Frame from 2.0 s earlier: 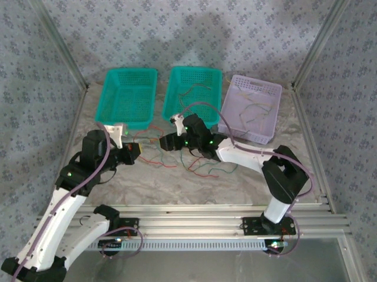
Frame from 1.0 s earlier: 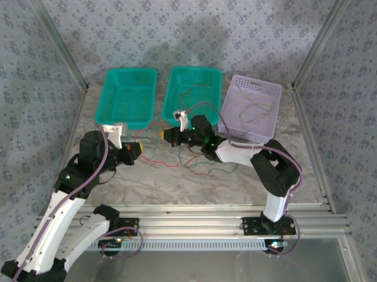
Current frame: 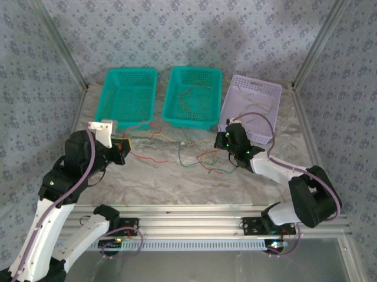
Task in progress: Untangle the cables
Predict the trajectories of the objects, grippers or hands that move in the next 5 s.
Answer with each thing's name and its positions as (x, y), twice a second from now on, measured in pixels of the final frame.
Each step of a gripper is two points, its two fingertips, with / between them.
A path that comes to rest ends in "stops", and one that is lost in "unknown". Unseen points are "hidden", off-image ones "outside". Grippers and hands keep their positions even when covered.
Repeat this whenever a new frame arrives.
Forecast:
red cable: (143, 140) (132, 125) (121, 111) (141, 104) (167, 100) (194, 95) (196, 100) (192, 108) stops
red cable: (208, 161) (215, 163) (221, 165) (224, 166) (225, 167) stops
yellow cable: (187, 142) (204, 145) (221, 149) (220, 149) (215, 148) (211, 147) (208, 146) (206, 146) (204, 143) (201, 142) (193, 147)
green cable: (160, 139) (190, 141) (221, 143) (226, 142) (224, 139) (223, 136) (222, 134) (221, 133) (217, 129) (212, 127) (204, 132)
green cable: (194, 159) (198, 158) (201, 158) (203, 160) (204, 162) stops
robot's left gripper: (129, 140)/(129, 140) (110, 127)/(110, 127) (103, 119)/(103, 119) (106, 88)/(106, 88) (167, 72)/(167, 72) (188, 80)/(189, 80) (181, 98)/(193, 99) (183, 82)/(199, 82) (182, 124)/(196, 123) (190, 133)/(201, 132) (191, 120)/(202, 121)
robot's right gripper: (219, 135)/(219, 135) (234, 149)/(234, 149) (244, 151)/(245, 151) (253, 158)/(253, 158) (242, 151)/(242, 151) (235, 144)/(235, 144) (237, 143)/(237, 143) (235, 139)/(235, 139) (233, 135)/(233, 136) (226, 133)/(226, 133) (213, 141)/(213, 141)

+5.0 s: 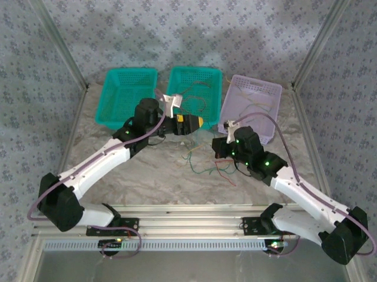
yellow cable: (193, 147) (193, 147) (190, 145) (186, 143) (188, 138) (194, 129) (200, 120) (217, 135) (267, 109) (267, 100) (262, 85)
green cable: (204, 132) (200, 135) (195, 136) (189, 135) (181, 135) (168, 136) (155, 138) (143, 139) (142, 142) stops
robot's left gripper: (191, 120)/(202, 121) (199, 127)/(203, 128) (194, 123)/(194, 123) (182, 114)/(182, 114) (180, 111)/(180, 111) (179, 111)/(179, 111) (159, 109)/(159, 109) (139, 110)/(139, 110) (139, 117)/(139, 117) (141, 119)/(141, 119) (142, 121)/(142, 121)
robot's right gripper: (213, 140)/(213, 140) (208, 140)/(208, 140) (204, 141)/(213, 139) (196, 144)/(206, 142) (191, 145)/(202, 143) (189, 139)/(194, 137) (224, 127)/(224, 127) (267, 126)/(268, 126) (285, 90)/(285, 90) (298, 49)/(298, 50) (283, 44)/(283, 44)

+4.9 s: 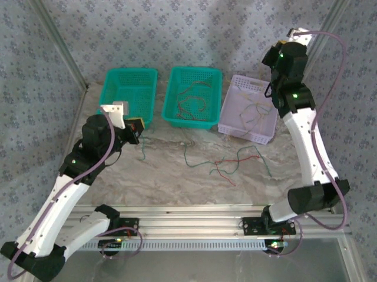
red cable: (232, 166) (232, 166) (232, 166) (232, 166) (232, 166) (232, 166) (232, 166) (232, 166) (232, 166) (232, 166) (240, 169)
yellow cable: (261, 91) (264, 62) (254, 82) (248, 103) (244, 113) (243, 115) stops
green cable: (144, 143) (145, 143) (145, 143) (145, 143) (142, 135) (135, 122) (130, 111) (132, 108) (133, 106) (133, 101) (133, 100)
robot's left gripper: (141, 120)/(141, 120) (142, 122)/(142, 122) (142, 122)/(142, 122) (142, 121)/(142, 121) (143, 122)/(143, 122) (139, 119)/(139, 119) (124, 93)/(124, 93) (126, 94)/(126, 94) (128, 101)/(132, 98) (126, 92)/(140, 85) (128, 88)/(147, 80)
robot's right gripper: (284, 44)/(284, 44) (297, 13)/(297, 13) (280, 37)/(280, 37) (260, 81)/(260, 81) (259, 100)/(263, 102) (265, 77)/(278, 84) (239, 95)/(254, 99) (225, 137)/(240, 138) (225, 158)/(238, 160) (222, 170)/(235, 171) (223, 179)/(230, 179)

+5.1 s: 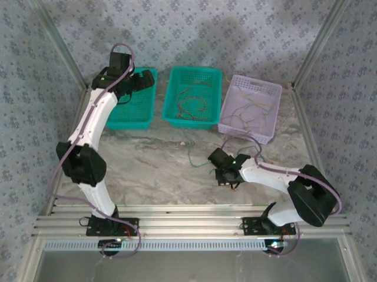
red cable: (242, 170) (233, 151) (224, 131) (194, 103) (191, 109) stops
green cable: (202, 160) (206, 161) (211, 162) (211, 162) (211, 162) (211, 162) (211, 162) (211, 162) (211, 162) (209, 160) (199, 150)
robot's left gripper: (129, 87)/(149, 80) (140, 110)/(161, 105) (134, 112)/(155, 106) (124, 121)/(146, 116) (124, 120)/(146, 116) (125, 121)/(147, 116) (134, 123)/(156, 120) stops
robot's right gripper: (224, 179)/(227, 178) (221, 163)/(222, 163) (215, 141)/(216, 141) (192, 102)/(192, 102) (181, 92)/(183, 92) (189, 97)/(201, 97) (222, 141)/(235, 142) (232, 159)/(241, 160) (233, 161)/(241, 163) (237, 163)/(237, 163) (226, 149)/(226, 149)

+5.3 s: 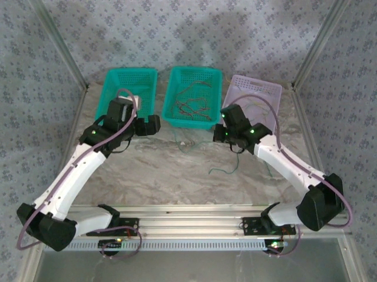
green cable: (192, 144) (166, 112) (146, 102) (133, 112) (128, 116) (125, 118) (122, 122) (118, 127) (114, 132) stops
robot's left gripper: (133, 122)/(155, 121) (109, 121)/(134, 117) (105, 126)/(129, 120) (106, 125)/(130, 119) (111, 126)/(134, 120) (107, 127)/(130, 120) (114, 134)/(129, 120) (111, 144)/(118, 125) (112, 135)/(113, 126) (114, 132)/(115, 130) (114, 131)/(114, 130)
robot's right gripper: (218, 133)/(218, 133) (189, 99)/(189, 99) (166, 96)/(166, 96) (148, 108)/(149, 108) (150, 102)/(150, 102) (152, 97)/(152, 97) (150, 112)/(150, 112) (145, 110)/(145, 110) (143, 113)/(143, 113) (145, 111)/(145, 111) (145, 112)/(153, 112)

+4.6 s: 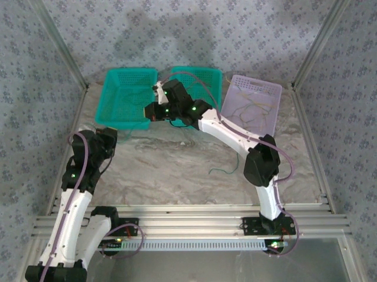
green cable: (114, 133) (114, 133) (115, 112) (125, 109) (130, 109) (131, 109) (130, 108) (129, 108) (130, 110) (132, 113) (133, 114)
green cable: (243, 162) (243, 162) (243, 162) (243, 162) (243, 162) (243, 162) (242, 161) (239, 160) (234, 158) (225, 156) (212, 152)
robot's left gripper: (114, 131)/(115, 130) (114, 129)/(114, 129) (110, 105)/(110, 104) (126, 102)/(126, 102) (132, 106)/(132, 106) (130, 112)/(131, 111) (126, 108)/(127, 107) (118, 107)/(118, 107) (117, 114)/(127, 105) (126, 99)/(141, 88) (143, 109)/(159, 99)
robot's right gripper: (145, 113)/(145, 113) (149, 110)/(159, 110) (193, 116)/(208, 116) (222, 157)/(237, 158) (224, 168)/(239, 170) (225, 170)/(237, 171) (227, 169)/(236, 171) (228, 168)/(237, 170) (235, 169)/(236, 170) (232, 164)/(232, 164) (212, 151)/(212, 151)

